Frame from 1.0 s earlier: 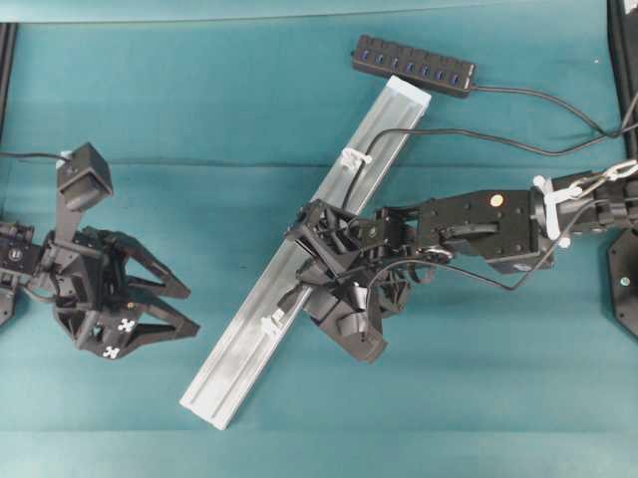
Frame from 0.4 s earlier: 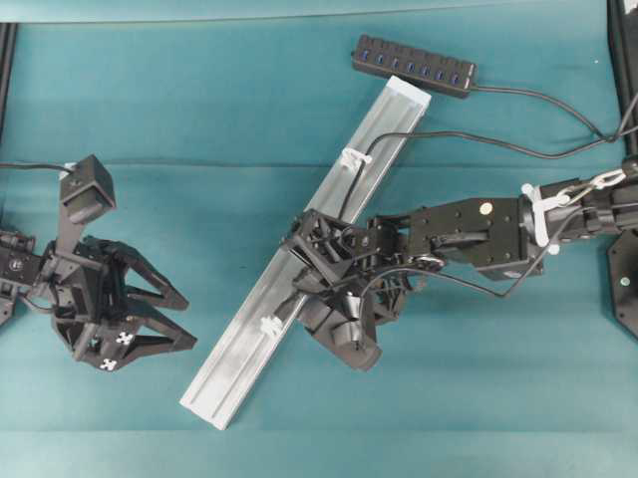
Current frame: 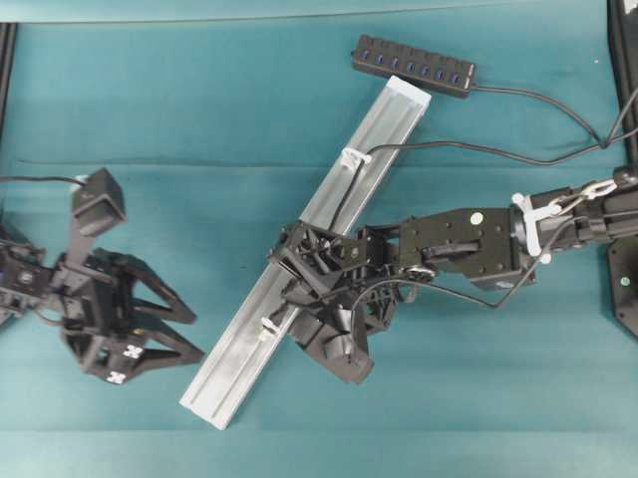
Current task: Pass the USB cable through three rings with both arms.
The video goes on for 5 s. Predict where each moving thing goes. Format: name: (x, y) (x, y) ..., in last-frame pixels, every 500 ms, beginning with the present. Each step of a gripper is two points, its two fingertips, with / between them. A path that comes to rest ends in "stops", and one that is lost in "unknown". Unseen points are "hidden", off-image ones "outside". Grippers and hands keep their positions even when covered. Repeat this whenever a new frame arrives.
black USB cable: (451, 143) (449, 145) (447, 147) (445, 147) (445, 147) (445, 147) (445, 147) (444, 147) (442, 147) (437, 145) (428, 143)
robot's left gripper: (193, 312)/(201, 357) (246, 331)/(262, 375) (244, 333)/(263, 377) (256, 328)/(275, 367) (256, 327)/(276, 365) (268, 332)/(279, 350) (271, 336)/(275, 342) (271, 337)/(275, 343) (264, 336)/(267, 341) (243, 350)/(246, 354) (242, 353)/(245, 357)
robot's right gripper: (290, 300)/(284, 295) (287, 303)/(281, 299) (285, 310)/(279, 305) (280, 314)/(274, 309) (278, 315)/(272, 310) (278, 316)/(272, 311) (278, 316)/(272, 311) (282, 318)/(273, 311) (303, 327)/(259, 290) (301, 316)/(258, 276) (304, 306)/(262, 265)

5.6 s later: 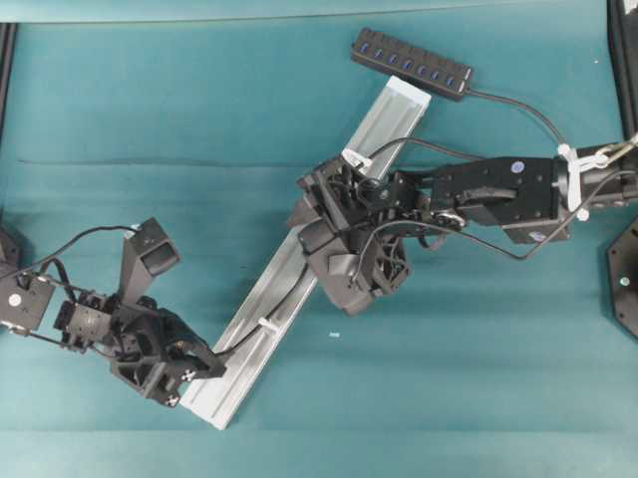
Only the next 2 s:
robot's left gripper: (219, 369)/(222, 374) (221, 369)/(223, 374) (213, 356)/(231, 387) (218, 321)/(232, 372) (196, 181)/(196, 250)
robot's right gripper: (317, 270)/(286, 217) (316, 274)/(285, 221) (311, 280)/(279, 227) (291, 271)/(271, 207) (312, 149)/(326, 74)

